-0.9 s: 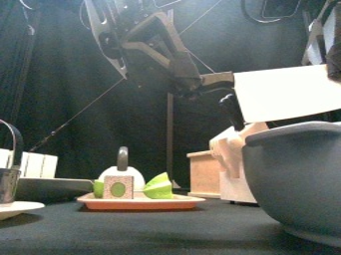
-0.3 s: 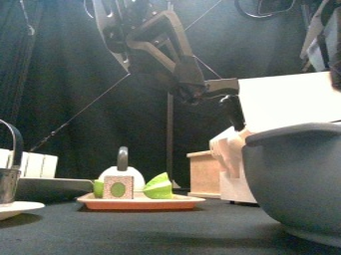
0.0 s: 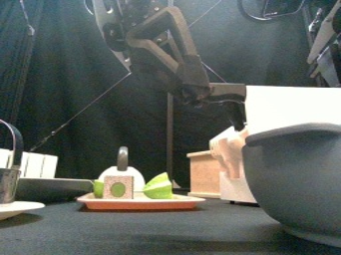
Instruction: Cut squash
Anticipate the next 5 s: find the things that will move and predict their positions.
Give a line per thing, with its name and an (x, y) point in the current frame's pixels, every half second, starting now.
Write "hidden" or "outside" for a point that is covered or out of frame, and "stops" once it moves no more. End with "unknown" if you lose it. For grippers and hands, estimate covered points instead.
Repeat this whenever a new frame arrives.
cleaver with black handle: (289, 109) (291, 109) (292, 109) (291, 106) (290, 102) (289, 104) (287, 110) (287, 119) (292, 124) (295, 133) (297, 142)
robot's left gripper: (183, 57) (185, 56) (186, 54) (186, 52) (187, 45) (190, 54) (190, 63) (188, 76) (194, 73) (194, 87) (192, 97)
robot's right gripper: outside outside outside outside outside outside (338, 83) outside outside outside outside

